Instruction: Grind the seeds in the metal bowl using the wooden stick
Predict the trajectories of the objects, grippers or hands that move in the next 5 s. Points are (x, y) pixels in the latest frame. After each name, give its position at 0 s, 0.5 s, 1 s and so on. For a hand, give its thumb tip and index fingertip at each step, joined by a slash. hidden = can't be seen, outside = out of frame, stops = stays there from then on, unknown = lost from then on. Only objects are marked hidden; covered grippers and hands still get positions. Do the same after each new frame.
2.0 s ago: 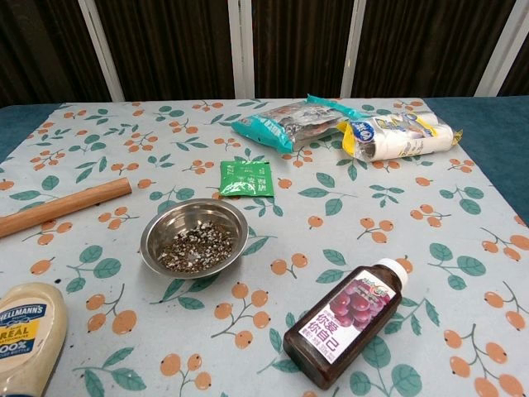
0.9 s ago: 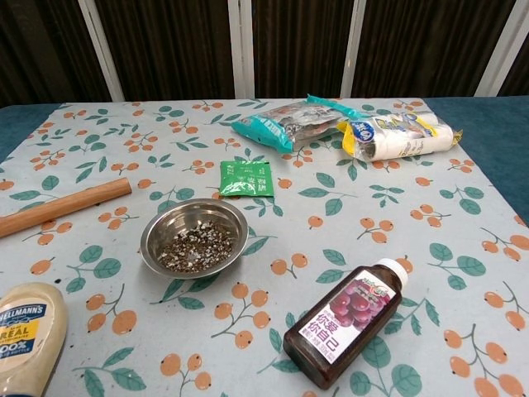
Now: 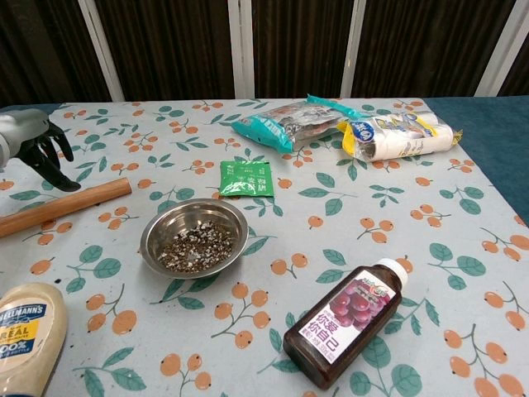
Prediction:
wooden stick: (63, 207) (63, 207) (63, 208) (64, 209) (65, 213) (66, 215) (68, 204) (66, 151) (87, 99) (151, 79) (217, 96)
five-fingered robot hand: (78, 187)/(70, 159) (103, 194)/(94, 171) (112, 203)/(103, 180) (112, 207)/(103, 186) (113, 206)/(104, 189) (114, 201)/(105, 185) (121, 184)/(110, 169) (115, 123)/(102, 108) (130, 50)/(114, 31) (179, 8)/(164, 0) (240, 41)/(224, 14)

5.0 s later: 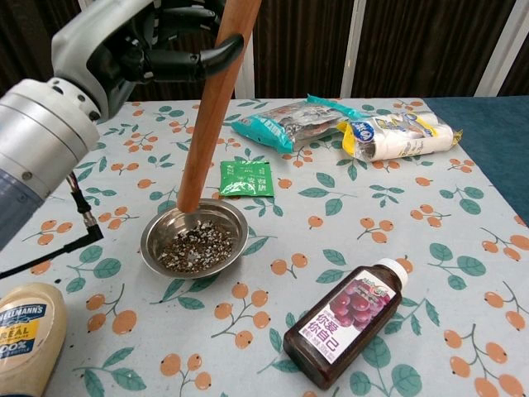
wooden stick: (217, 96) (235, 118) (236, 127) (229, 141) (219, 150) (215, 160) (212, 163) (211, 158) (213, 155) (209, 166) (202, 173)
five-fingered robot hand: (240, 41)/(224, 14) (252, 64)/(236, 31) (250, 77)/(235, 42) (241, 94)/(227, 60) (228, 106)/(216, 73) (223, 118)/(211, 84) (221, 122)/(209, 88) (224, 118)/(213, 84) (228, 114)/(218, 81) (224, 125)/(215, 92) (218, 135)/(209, 101)

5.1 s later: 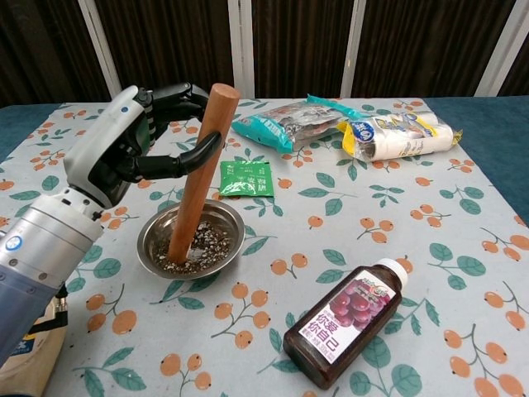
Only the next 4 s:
wooden stick: (201, 174) (203, 160) (215, 167) (203, 173) (204, 122) (141, 85) (65, 106) (50, 155) (50, 188)
five-fingered robot hand: (217, 136)/(207, 103) (218, 119)/(207, 86) (229, 126)/(219, 93) (220, 135)/(210, 102) (217, 79)/(204, 43) (168, 52)/(155, 18) (105, 92)/(98, 66) (92, 154)/(90, 132) (90, 186)/(90, 163)

